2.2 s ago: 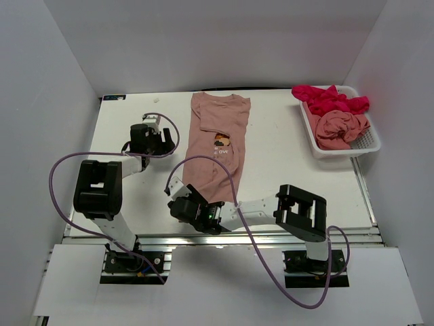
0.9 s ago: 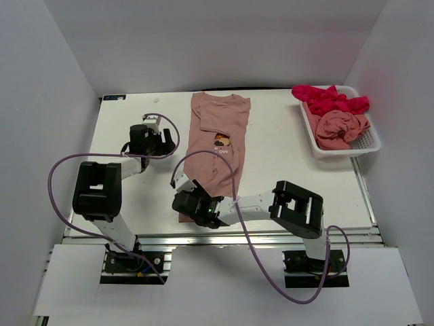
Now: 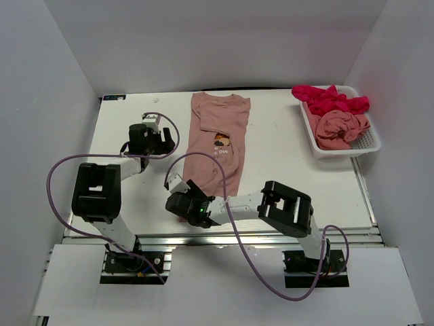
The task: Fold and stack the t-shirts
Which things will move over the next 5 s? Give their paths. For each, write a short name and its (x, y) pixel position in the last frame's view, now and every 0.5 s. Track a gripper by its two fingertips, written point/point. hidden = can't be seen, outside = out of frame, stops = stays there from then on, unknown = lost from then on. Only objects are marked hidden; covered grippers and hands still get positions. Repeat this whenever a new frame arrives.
robot's right gripper: (186, 201)/(197, 192) (192, 198)/(196, 194) (191, 200)/(202, 192) (193, 198)/(203, 190) (197, 193)/(197, 193) (200, 194)/(200, 194) (228, 166)/(228, 166) (237, 188)/(237, 188) (225, 202)/(225, 202) (209, 212)/(209, 212) (197, 230)/(212, 214)

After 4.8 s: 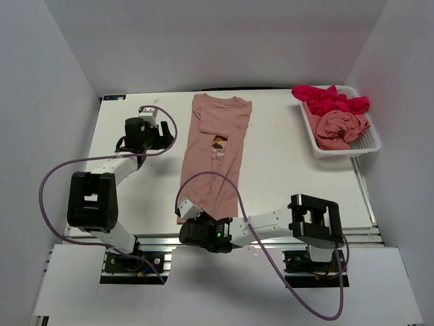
dusty pink printed t-shirt: (214, 160) (214, 160) (214, 160) (214, 160) (214, 160) (214, 160) (214, 160) (214, 160) (214, 160) (215, 158) (216, 151)
robot's left gripper: (157, 138)/(173, 138) (156, 132)/(173, 135) (154, 175)/(170, 183) (172, 184)/(184, 193) (174, 198)/(185, 206) (176, 205)/(185, 211) (175, 213)/(185, 217) (178, 214)/(188, 216) (183, 217)/(186, 218) (182, 215)/(182, 215) (185, 191)/(185, 191)
robot's right gripper: (202, 220)/(205, 217) (201, 203)/(222, 190) (243, 205)/(265, 198) (230, 217)/(248, 209) (230, 211)/(247, 203) (227, 208)/(242, 203) (225, 203)/(240, 199) (227, 217)/(241, 213) (228, 218)/(234, 216) (235, 214)/(235, 214) (240, 202)/(240, 202)

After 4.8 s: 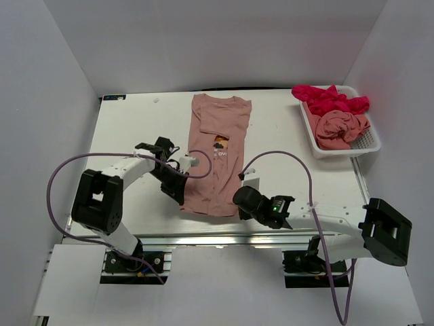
dusty pink printed t-shirt: (216, 156) (217, 145) (219, 137) (220, 138) (219, 136) (218, 134) stops
robot's left gripper: (183, 203)/(183, 203) (185, 173)/(185, 173) (189, 156)/(189, 156) (193, 147)/(193, 147) (190, 138)/(190, 138) (192, 137)/(192, 137) (192, 130)/(192, 130) (175, 115)/(194, 119) (185, 139)/(201, 142) (190, 137)/(205, 139) (197, 140)/(211, 140)
robot's right gripper: (240, 207)/(240, 207) (242, 189)/(242, 189) (249, 169)/(249, 169) (249, 148)/(249, 148) (242, 140)/(242, 140) (246, 132)/(246, 132) (238, 143)/(253, 142) (231, 126)/(248, 125) (223, 140)/(238, 137) (206, 145)/(221, 141) (204, 147)/(218, 145)

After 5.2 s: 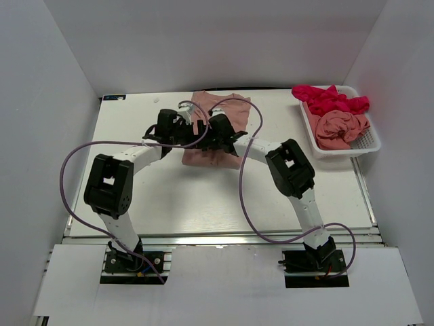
robot's left gripper: (201, 143)/(214, 143) (196, 128)/(210, 129) (186, 152)/(201, 154) (179, 153)/(195, 156) (179, 153)/(195, 157) (180, 155)/(197, 159) (181, 154)/(198, 158) (181, 156)/(198, 160) stops
robot's right gripper: (202, 145)/(216, 143) (204, 144)/(218, 141) (207, 141)/(222, 139) (209, 139)/(223, 138) (207, 140)/(222, 139) (207, 138)/(221, 137) (208, 126)/(223, 124) (226, 115)/(240, 114) (206, 134)/(221, 131) (202, 148)/(216, 145) (203, 136)/(217, 134)

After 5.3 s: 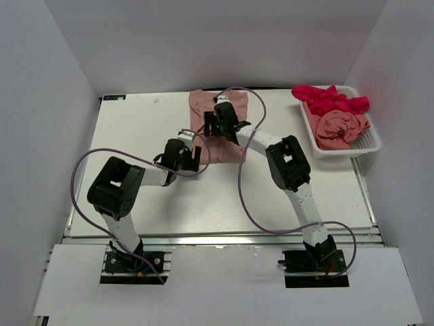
robot's left gripper: (183, 157)/(199, 162) (184, 157)/(200, 162) (182, 154)/(199, 159) (176, 158)/(193, 166) (178, 164)/(194, 171) (186, 152)/(201, 158) (186, 157)/(199, 161) (189, 159)/(199, 162) (188, 165)/(196, 168) (191, 163)/(196, 165) (192, 162)/(196, 163)
robot's right gripper: (206, 130)/(219, 129) (209, 112)/(223, 111) (232, 128)/(248, 127) (241, 164)/(258, 163) (240, 171)/(254, 170) (240, 158)/(252, 157) (238, 157)/(248, 157) (239, 157)/(247, 156) (239, 157)/(247, 156) (239, 157)/(246, 157) (241, 158)/(243, 158)

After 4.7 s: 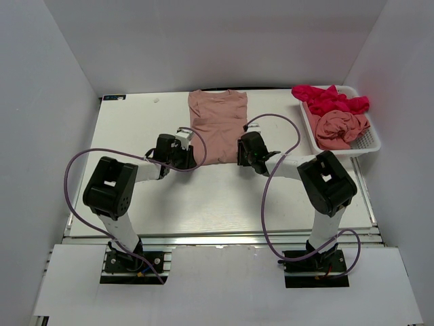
dusty pink printed t-shirt: (218, 127) (218, 127) (217, 128) (215, 130) (215, 144) (216, 148) (217, 148) (217, 145) (218, 142) (219, 138) (218, 136)
robot's left gripper: (191, 162)/(197, 164) (194, 163)/(194, 163) (189, 159)/(189, 159) (184, 157)/(184, 157) (177, 152)/(177, 152) (178, 147)/(178, 147) (184, 132)/(184, 132) (188, 127)/(188, 127) (189, 129)/(189, 129) (189, 121)/(189, 121) (189, 114)/(189, 114)
robot's right gripper: (239, 158)/(246, 157) (242, 158)/(242, 158) (243, 157)/(243, 157) (245, 157)/(245, 157) (248, 151)/(248, 151) (243, 149)/(243, 149) (247, 135)/(247, 135) (248, 131)/(248, 131) (245, 131)/(245, 131) (245, 116)/(245, 116) (244, 116)/(244, 116)

